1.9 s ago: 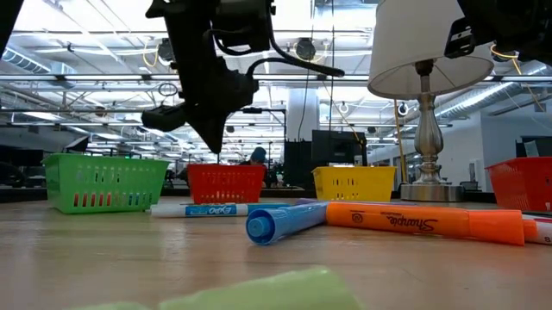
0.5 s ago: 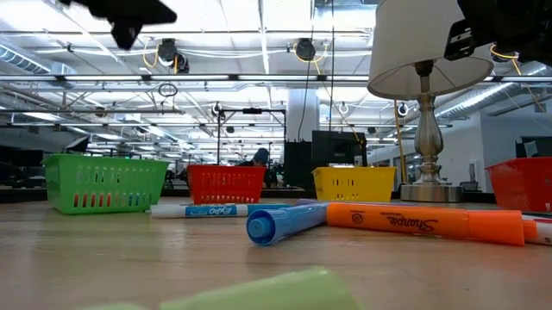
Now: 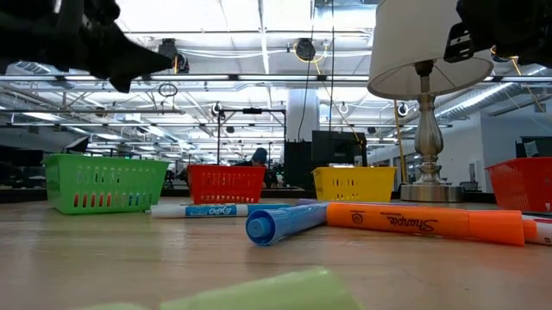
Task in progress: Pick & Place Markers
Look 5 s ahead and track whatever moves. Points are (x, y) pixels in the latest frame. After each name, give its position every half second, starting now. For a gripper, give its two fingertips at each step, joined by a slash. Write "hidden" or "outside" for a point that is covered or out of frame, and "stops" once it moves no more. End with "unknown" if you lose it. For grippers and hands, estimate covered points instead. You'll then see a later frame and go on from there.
yellow highlighter: hidden hidden hidden hidden hidden hidden hidden (338, 198) (337, 168) (347, 152) (349, 153)
robot's left gripper: (173, 61)/(173, 61) (166, 50)/(166, 50) (167, 51)/(167, 50) (166, 47)/(166, 46) stops
robot's right gripper: outside outside (387, 95)/(387, 95) (368, 148)/(368, 148) (367, 170)/(364, 172) (375, 200)/(372, 199) (384, 216)/(382, 214) (370, 213)/(369, 212) (350, 154)/(349, 153) (348, 126)/(349, 126) (357, 157)/(358, 157)

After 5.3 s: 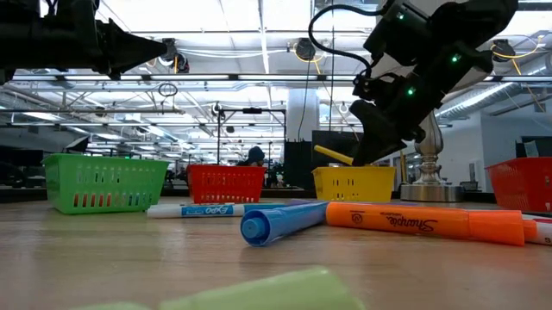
white marker with dark cap: (517, 214) (517, 214) (517, 214) (517, 214) (517, 214) (517, 214) (517, 214) (517, 214) (501, 159) (490, 96) (550, 150)
robot's right gripper: (354, 160)/(356, 160) (351, 154)/(355, 155) (360, 38)/(360, 39) (482, 89)/(482, 89) (532, 140)/(526, 140) (521, 195)/(505, 189) (525, 224)/(513, 220) (529, 228)/(524, 226) (486, 180)/(483, 179) (489, 92)/(484, 92) outside

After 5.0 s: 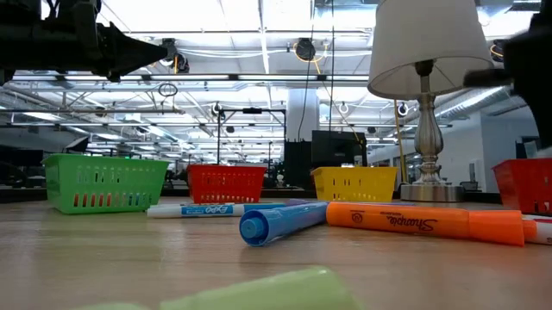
robot's left gripper: (167, 50)/(167, 49) (167, 50)/(167, 49) (167, 51)/(167, 50) (167, 51)/(167, 50) (167, 53)/(167, 52) (169, 57)/(169, 56) (170, 61)/(170, 60) (185, 63)/(185, 62) (232, 93)/(233, 91) (293, 125)/(302, 120) (296, 195)/(320, 193)
robot's right gripper: outside outside outside outside outside (488, 7)/(488, 7) (461, 49)/(461, 49) (459, 45)/(459, 45) stops

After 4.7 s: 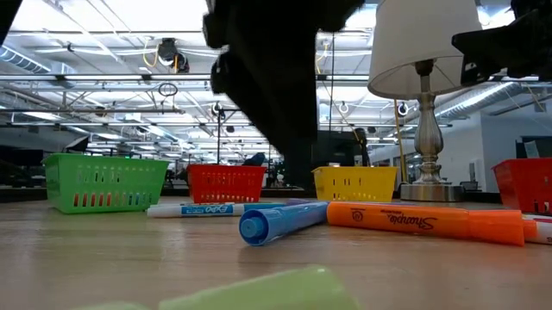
blue highlighter: (286, 221) (280, 220) (273, 216) (263, 133) (193, 42) (117, 62) (91, 116) (103, 142) (104, 175) (106, 197) (107, 200)
orange Sharpie highlighter: (430, 222) (430, 222) (454, 225) (460, 225) stops
robot's left gripper: (301, 147)/(321, 135) (298, 203)/(320, 203) (273, 222)/(278, 223) (290, 154)/(294, 154) (196, 6)/(197, 5) (89, 91)/(84, 92) (99, 122)/(90, 123) (116, 147)/(107, 148) (105, 175)/(96, 177) (118, 165)/(83, 171) (182, 28)/(174, 23)
robot's right gripper: (459, 42)/(459, 42) (459, 42)/(459, 42) (459, 49)/(459, 49) (459, 49)/(459, 49) (459, 52)/(459, 52) (458, 56)/(458, 56) (458, 55)/(458, 55) (458, 56)/(458, 56) stops

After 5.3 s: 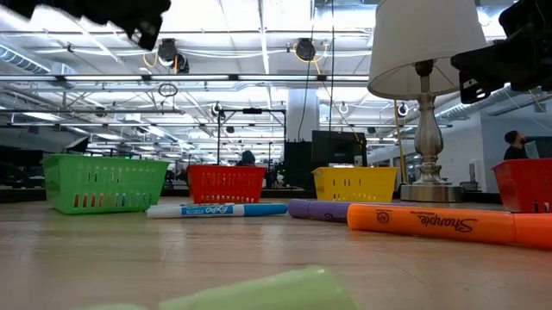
blue Expo marker: (217, 210) (217, 210) (217, 210) (217, 210) (217, 210) (216, 210) (215, 212) (214, 213) (199, 214) (197, 127) (207, 84)
robot's left gripper: (172, 2)/(171, 2) (153, 42)/(153, 41) (160, 36)/(159, 33) (161, 42)/(159, 39) (161, 46)/(160, 43) stops
robot's right gripper: (459, 63)/(459, 63) (457, 66)/(457, 66) (406, 41)/(406, 41) (262, 55)/(262, 55) (231, 132)/(231, 135) (234, 150)/(232, 150) (242, 202)/(238, 196) (250, 208)/(245, 203) (245, 232)/(244, 231) (225, 127)/(224, 127) (221, 80)/(222, 82)

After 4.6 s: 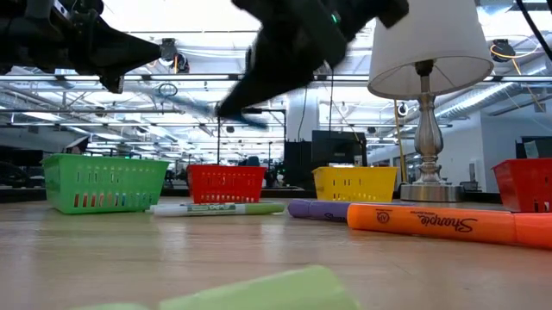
blue Expo marker: (198, 106) (208, 91) (213, 124) (220, 153) hidden hidden hidden hidden hidden hidden hidden
robot's left gripper: (162, 48)/(160, 46) (162, 48)/(160, 45) (162, 47)/(160, 45) (162, 47)/(160, 44) (162, 47)/(160, 44) (162, 47)/(160, 44) (161, 54)/(160, 51) (161, 63)/(160, 60) (160, 76)/(158, 74) (160, 77)/(158, 74) (161, 67)/(159, 63)
robot's right gripper: (220, 100)/(220, 101) (220, 83)/(221, 85) (218, 130)/(219, 131) (231, 156)/(233, 157) (231, 156)/(236, 159) (235, 121)/(239, 125) outside outside outside outside (484, 3)/(484, 3)

